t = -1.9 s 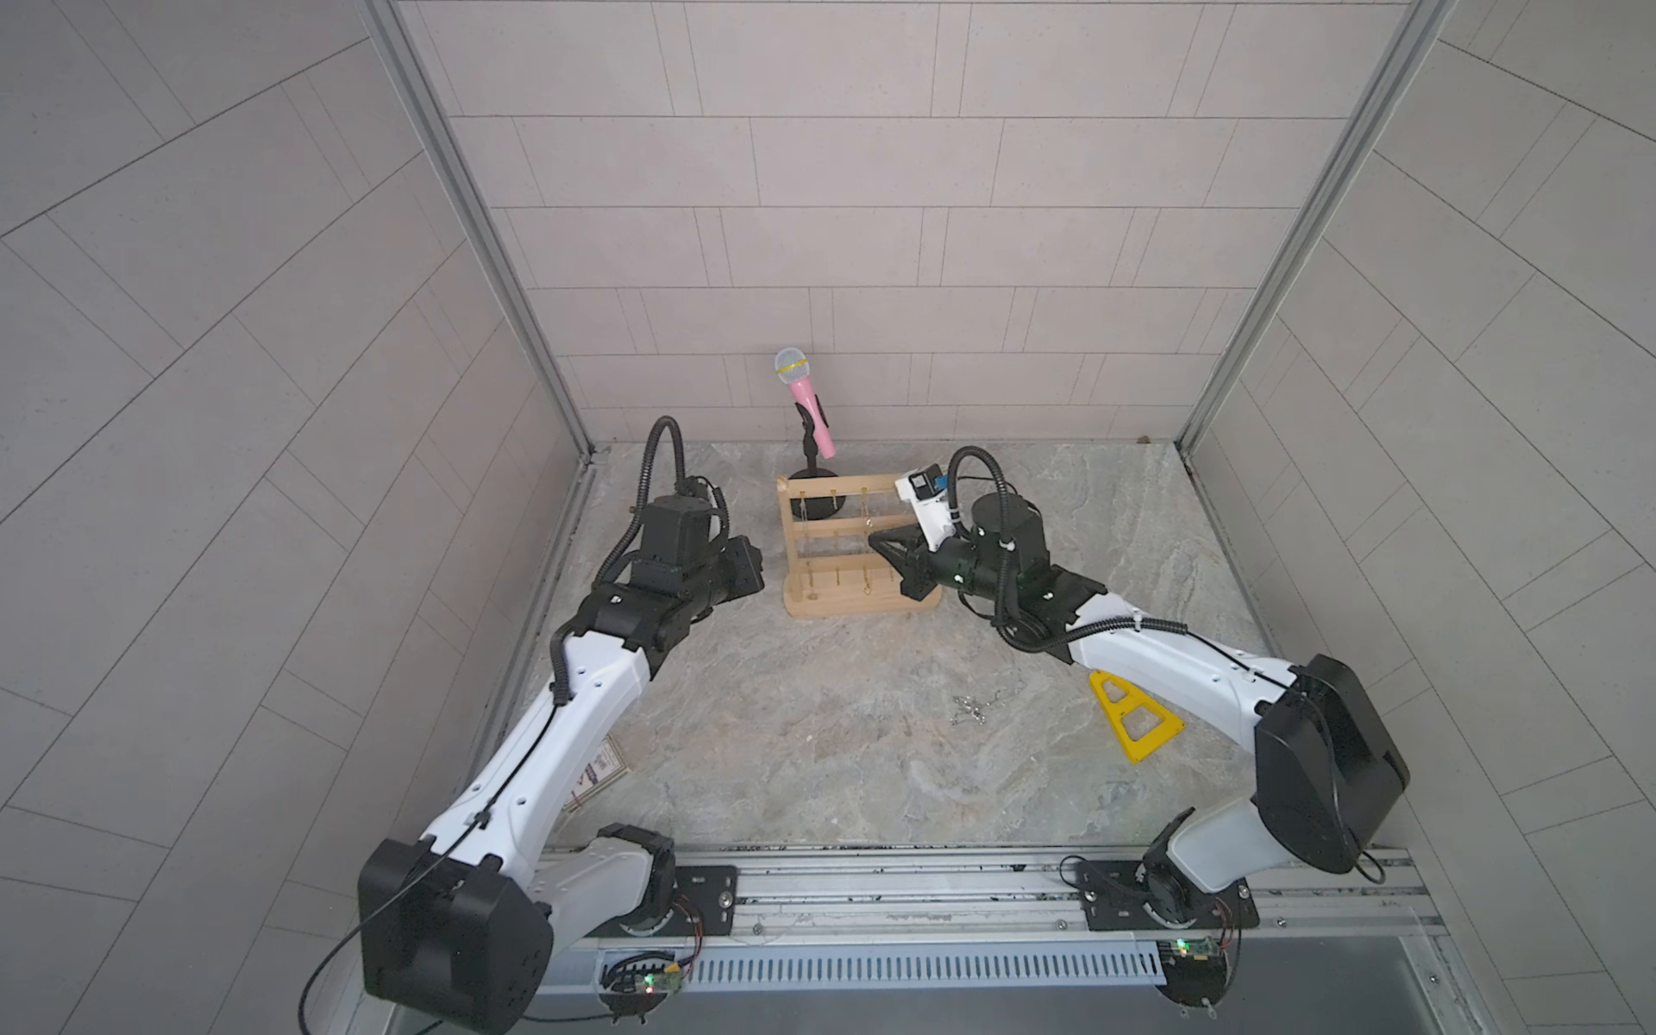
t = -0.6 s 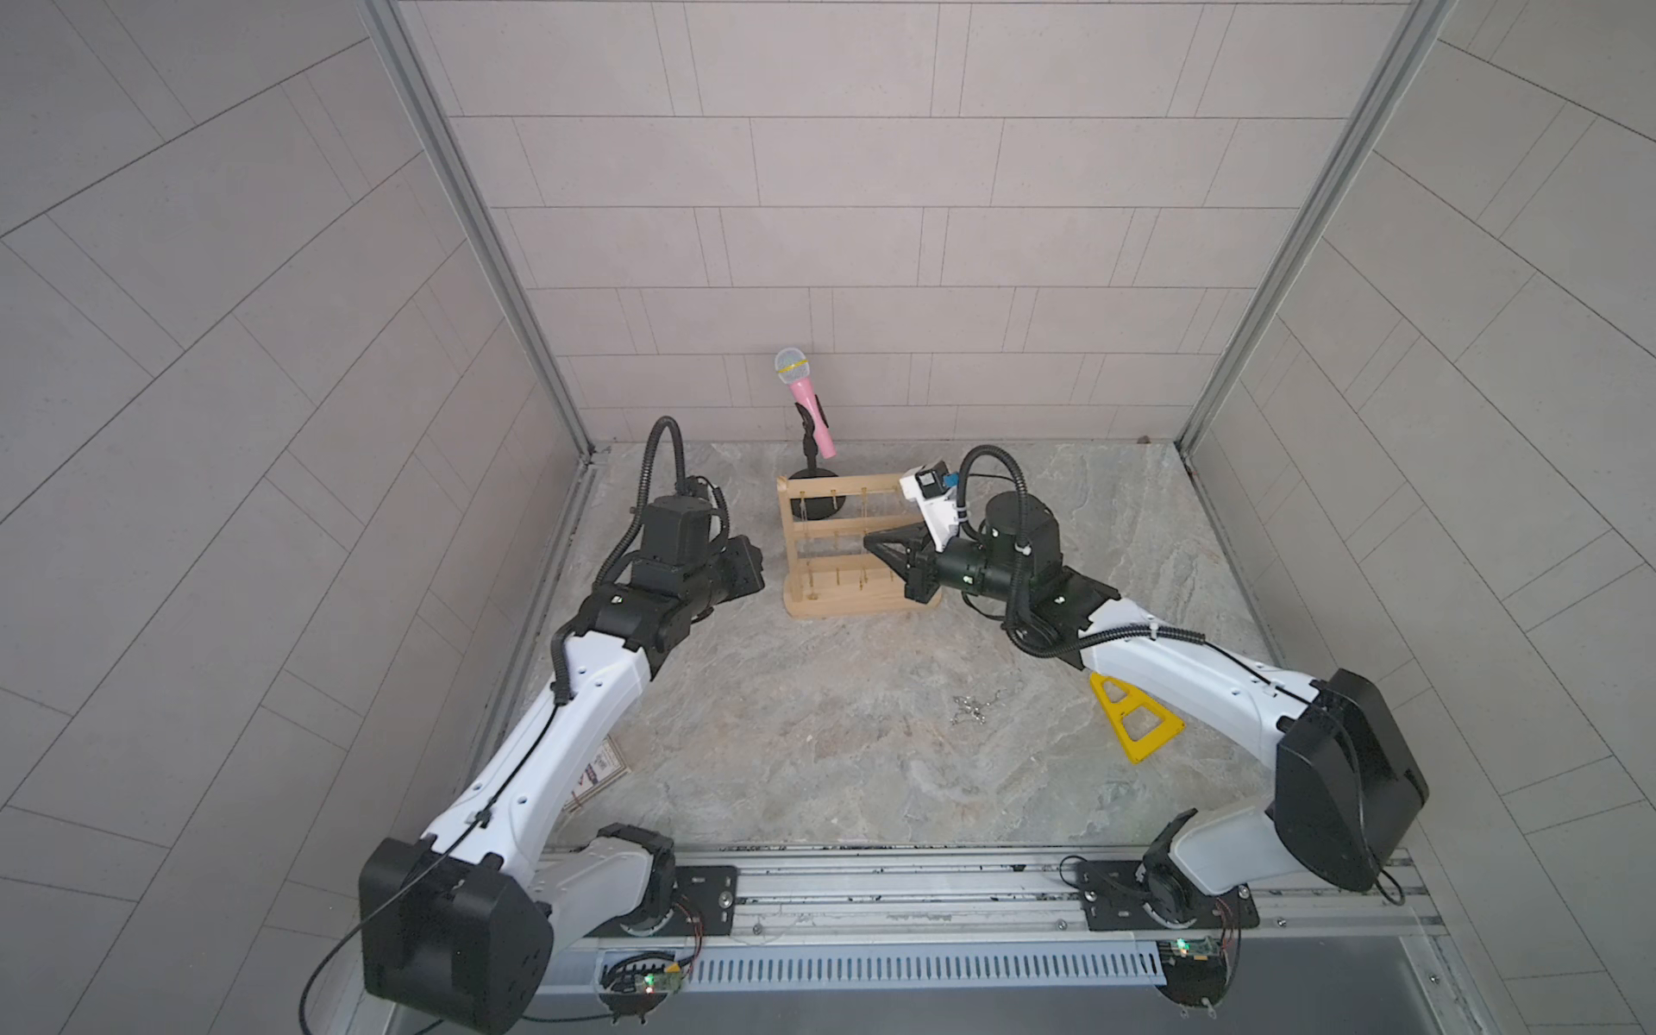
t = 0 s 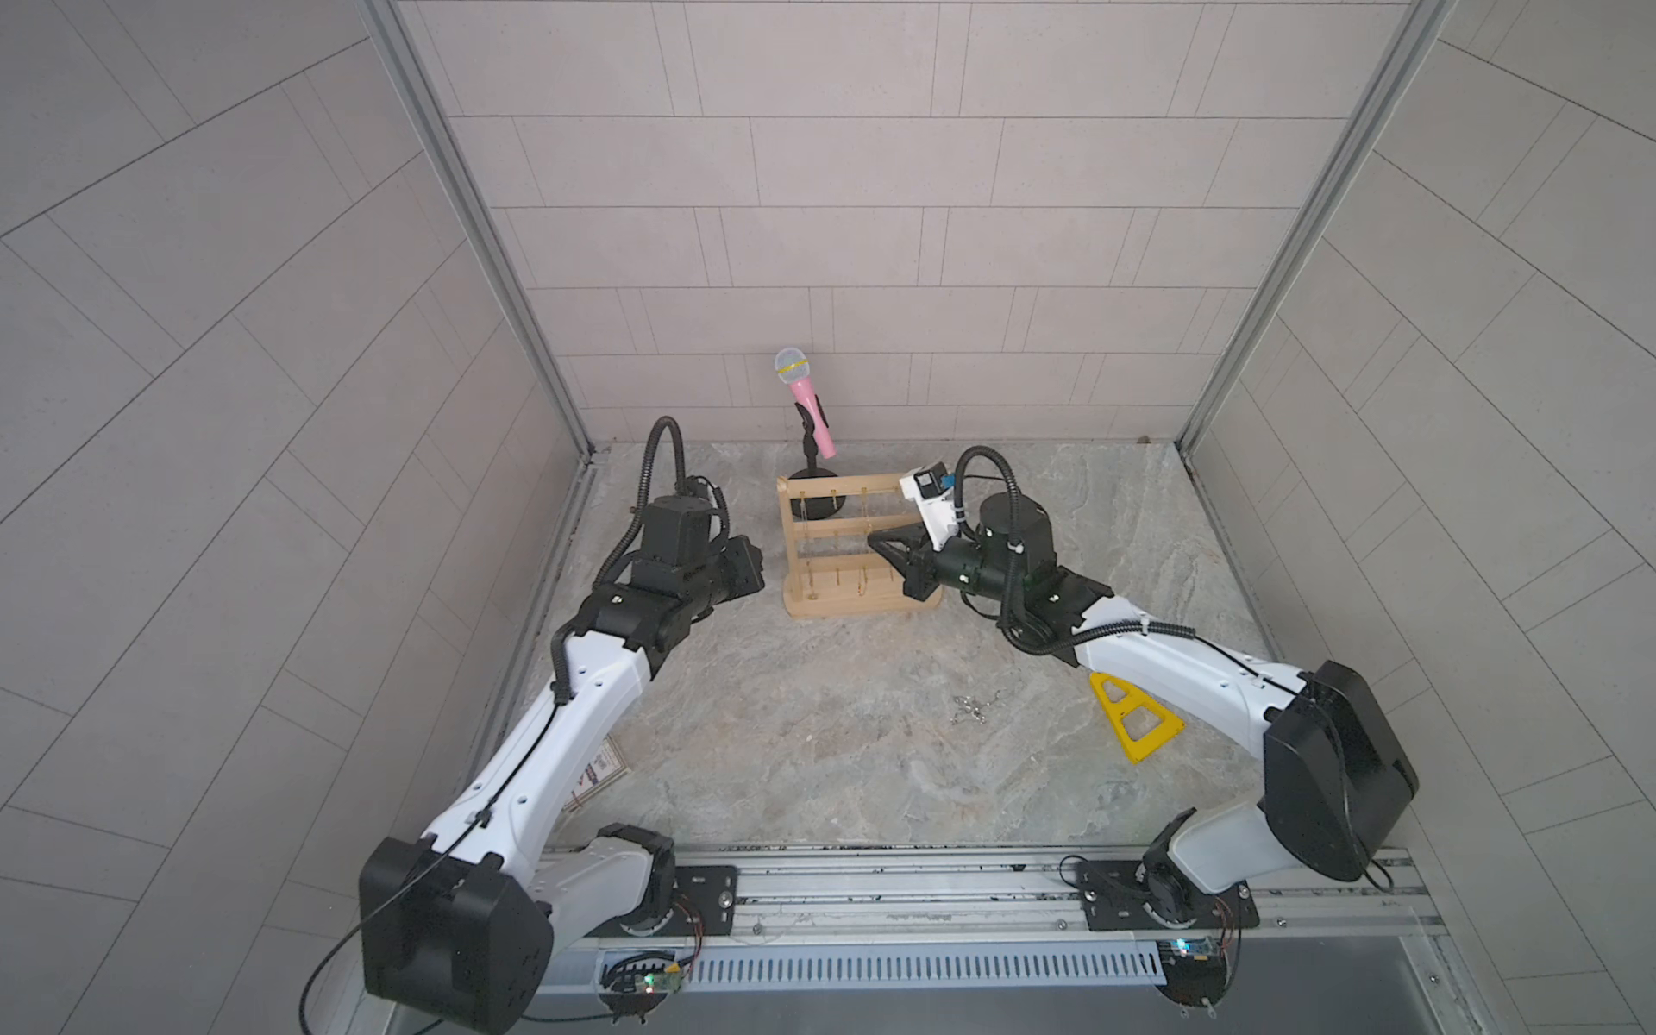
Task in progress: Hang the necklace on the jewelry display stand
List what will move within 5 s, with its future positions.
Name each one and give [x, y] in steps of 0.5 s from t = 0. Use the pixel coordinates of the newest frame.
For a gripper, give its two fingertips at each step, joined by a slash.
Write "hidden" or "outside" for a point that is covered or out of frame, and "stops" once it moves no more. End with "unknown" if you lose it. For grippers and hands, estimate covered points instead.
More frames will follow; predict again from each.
left gripper: [761, 577]/[758, 554] [761, 577]/[758, 554] [761, 577]/[758, 554] [761, 577]/[758, 554] [761, 577]/[758, 554] [768, 587]/[766, 563] [805, 637]/[807, 611] [816, 659]/[819, 633] [828, 681]/[831, 655] stops
right gripper: [864, 541]/[869, 533] [868, 535]/[874, 526] [871, 529]/[879, 519] [871, 524]/[880, 514] [869, 520]/[880, 510] [895, 538]/[905, 527] [970, 626]/[981, 616] [973, 674]/[977, 659] [976, 722]/[973, 701] [973, 716]/[970, 699] [981, 705]/[979, 695]

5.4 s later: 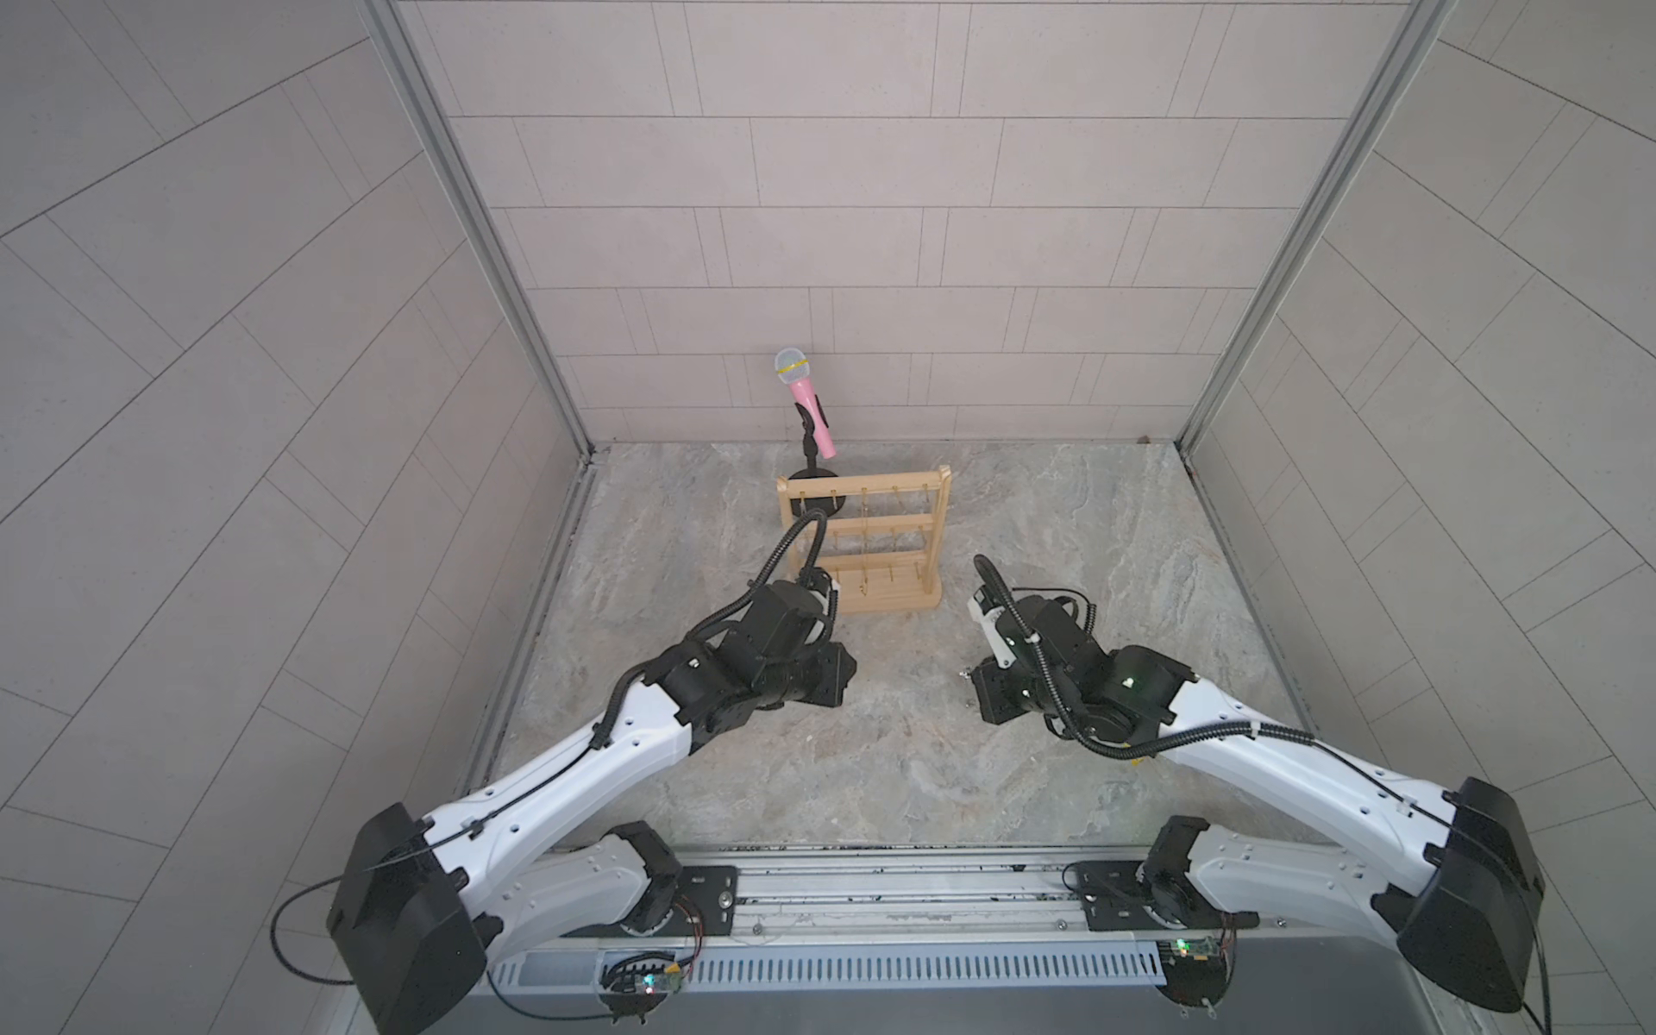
thin silver chain necklace: [963, 686] [933, 713] [921, 724] [921, 724] [921, 724] [921, 724] hidden hidden [921, 724] hidden hidden
left gripper: [844, 686]/[851, 665] [888, 673]/[897, 658] [848, 663]/[855, 645] [810, 662]/[818, 642] stops
right gripper: [970, 681]/[970, 670] [959, 658]/[959, 648] [950, 687]/[949, 672] [930, 718]/[927, 701] [923, 726]/[918, 711] [928, 725]/[923, 709] [921, 729]/[913, 713] [919, 730]/[911, 714] [923, 721]/[915, 704] [916, 727]/[908, 712] [911, 727]/[903, 712]

